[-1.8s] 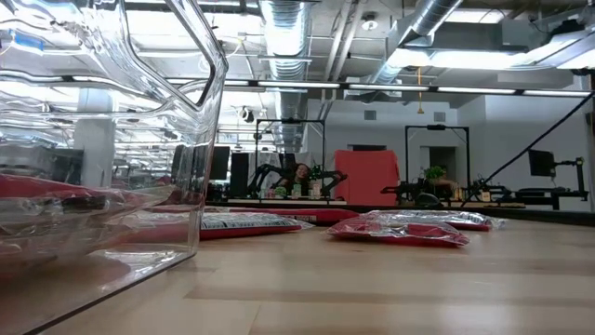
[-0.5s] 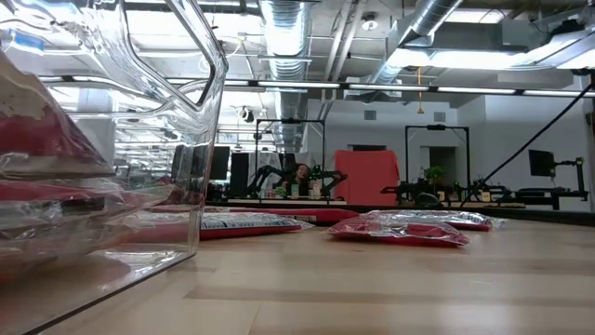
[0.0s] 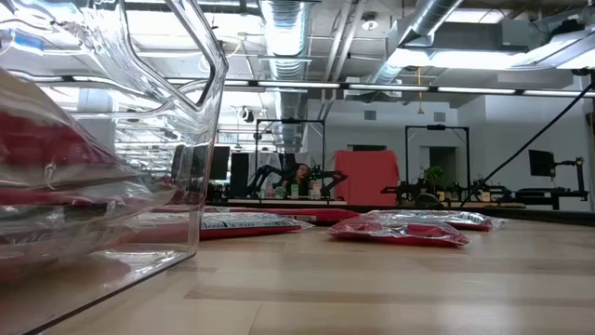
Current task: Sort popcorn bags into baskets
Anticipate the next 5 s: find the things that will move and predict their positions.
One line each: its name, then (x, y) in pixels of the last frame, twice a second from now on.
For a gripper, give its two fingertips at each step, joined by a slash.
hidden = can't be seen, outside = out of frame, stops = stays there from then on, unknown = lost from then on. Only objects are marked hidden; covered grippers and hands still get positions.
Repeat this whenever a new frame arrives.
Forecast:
red popcorn bag: (45, 135) (58, 171) stops
red popcorn bag: (181, 212) (181, 212) (181, 212) (181, 212) (181, 212) (181, 212) (183, 211) (185, 209) (187, 207) (199, 188) (181, 162)
robot's left gripper: outside outside outside (127, 73)/(156, 57) (155, 139)/(180, 129) (161, 185)/(183, 176) (163, 203)/(185, 194) (164, 208)/(177, 203) (171, 203)/(171, 203) (181, 150)/(181, 150) (188, 107)/(188, 107)
robot's right gripper: outside outside outside (304, 62)/(316, 72) (305, 81)/(314, 91) (307, 85)/(317, 94) (308, 85)/(317, 94) (303, 82)/(312, 92) (302, 78)/(310, 89) (306, 53)/(314, 68) (287, 46)/(299, 72)

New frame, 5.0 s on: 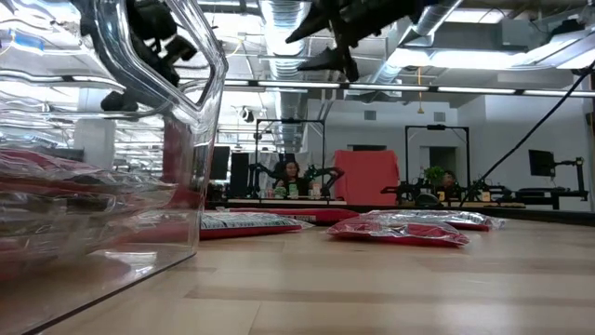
red popcorn bag: (181, 162) (194, 116) (183, 69) (190, 47) (190, 26) (156, 14) (98, 23) (94, 29) (124, 18) (92, 38) (76, 69)
robot's left gripper: (188, 107)/(188, 107) (200, 62)/(200, 62) (186, 18)/(186, 18) outside outside outside outside outside outside outside outside
robot's right gripper: (287, 46)/(299, 72) (285, 57)/(296, 84) (310, 43)/(320, 67) (326, 38)/(335, 61) (324, 40)/(334, 63) (318, 32)/(329, 57) (315, 28)/(326, 54) (315, 27)/(326, 53) (315, 29)/(327, 54) (317, 36)/(330, 60) (318, 38)/(331, 61)

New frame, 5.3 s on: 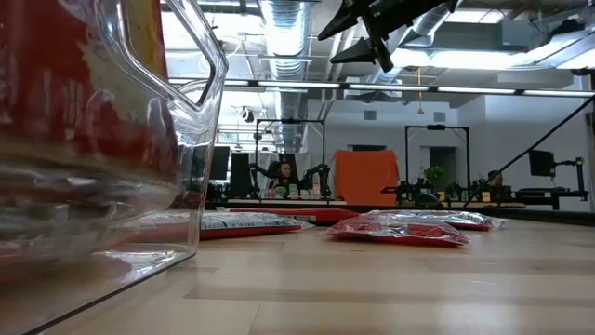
clear plastic bin: (93, 149) (91, 149) (81, 147) (78, 146) (78, 146) (78, 146) (78, 146) (78, 146) (78, 146) (83, 149) (105, 159)
red popcorn bag: (60, 184) (59, 191) (51, 192) (48, 188) (48, 187) (48, 184) (48, 184) (48, 184) (48, 184) (52, 183) (68, 176)
red popcorn bag: (79, 88) (59, 120) (49, 134) (44, 134) (52, 149) (56, 156) (56, 156) (56, 156) (56, 156) (62, 154) (90, 144)
red popcorn bag: (51, 242) (49, 242) (42, 241) (40, 240) (40, 240) (40, 240) (40, 240) (40, 240) (40, 240) (42, 245) (53, 263)
robot's right gripper: (318, 39)/(331, 62) (318, 39)/(331, 62) (318, 39)/(331, 62) (318, 39)/(331, 61) (319, 40)/(331, 61) (289, 13)/(295, 36) outside outside (84, 45)/(84, 45) outside (331, 15)/(329, 17)

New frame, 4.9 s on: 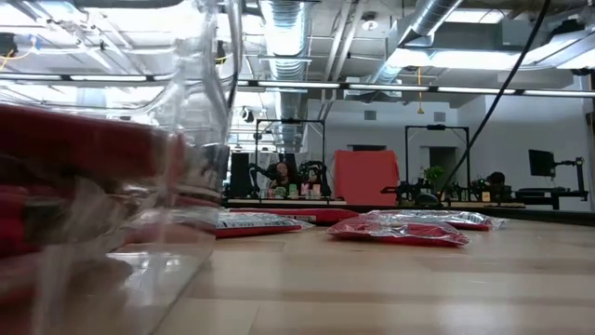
clear plastic bin: (102, 158) (114, 161) (125, 163) (136, 160) (139, 161) (154, 164) (158, 164) (165, 165) (182, 166) (174, 165) (170, 165)
red popcorn bag: (67, 177) (74, 174) (83, 173) (98, 177) (97, 175) (93, 169) (96, 167) (103, 168) (110, 174) (99, 174) (94, 174)
red popcorn bag: (88, 144) (99, 145) (111, 146) (125, 152) (127, 151) (136, 146) (141, 144) (147, 144) (158, 151) (152, 157) (150, 160)
red popcorn bag: (58, 216) (68, 216) (80, 216) (93, 218) (94, 218) (101, 219) (105, 219) (112, 219) (125, 225) (110, 223) (102, 222)
red popcorn bag: (51, 262) (61, 268) (73, 270) (88, 265) (90, 269) (96, 284) (102, 285) (110, 287) (123, 292) (110, 290) (104, 288)
robot's right gripper: (313, 6)/(313, 6) outside outside outside outside outside outside (160, 22)/(160, 26) (151, 141)/(151, 142) (23, 49)/(29, 53) (175, 25)/(174, 27)

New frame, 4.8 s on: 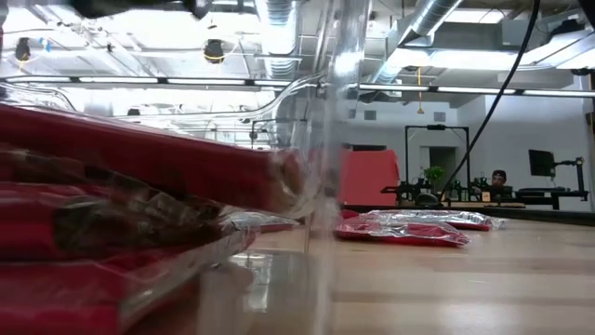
clear plastic bin: (169, 165) (172, 165) (162, 163) (153, 126) (198, 140) (243, 154) (279, 166) (279, 166) (279, 166) (297, 167) (302, 167)
red popcorn bag: (93, 174) (96, 174) (88, 186) (88, 102) (95, 126) (102, 149) (106, 168) (103, 172) (91, 166) (107, 164) (116, 164)
red popcorn bag: (149, 160) (152, 160) (125, 172) (116, 88) (148, 111) (179, 133) (203, 152) (194, 160) (139, 141) (149, 138) (153, 138)
red popcorn bag: (100, 222) (104, 222) (88, 228) (88, 149) (105, 176) (122, 204) (134, 227) (133, 232) (119, 226) (138, 230) (144, 230)
red popcorn bag: (102, 288) (106, 288) (88, 287) (98, 212) (118, 240) (137, 268) (153, 291) (153, 293) (153, 287) (177, 293) (186, 293)
robot's left gripper: outside outside outside outside outside outside outside outside outside outside (152, 29)/(158, 22)
robot's right gripper: (82, 12)/(82, 13) (167, 61)/(166, 62) (114, 148)/(113, 148) (120, 68)/(120, 69) (333, 112)/(331, 112) (229, 161)/(225, 160) (199, 33)/(197, 33) (252, 119)/(251, 119) (76, 94)/(76, 94) (251, 4)/(249, 5) outside

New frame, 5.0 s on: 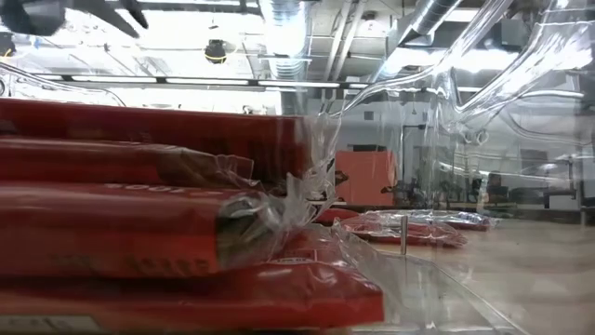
red popcorn bag: (290, 216) (290, 216) (296, 216) (322, 213) (335, 202) (318, 154) (276, 63) (277, 12) (251, 14) (296, 29) (297, 63)
robot's left gripper: (152, 29)/(158, 22) (197, 115)/(226, 96) (230, 199)/(262, 184) (265, 216)/(290, 199) (292, 211)/(292, 211) (294, 106)/(294, 106) outside outside outside outside outside
robot's right gripper: outside (421, 31)/(427, 42) (419, 93)/(429, 102) (413, 128)/(422, 136) (417, 120)/(425, 131) (425, 76)/(430, 89) (419, 69)/(424, 79) stops

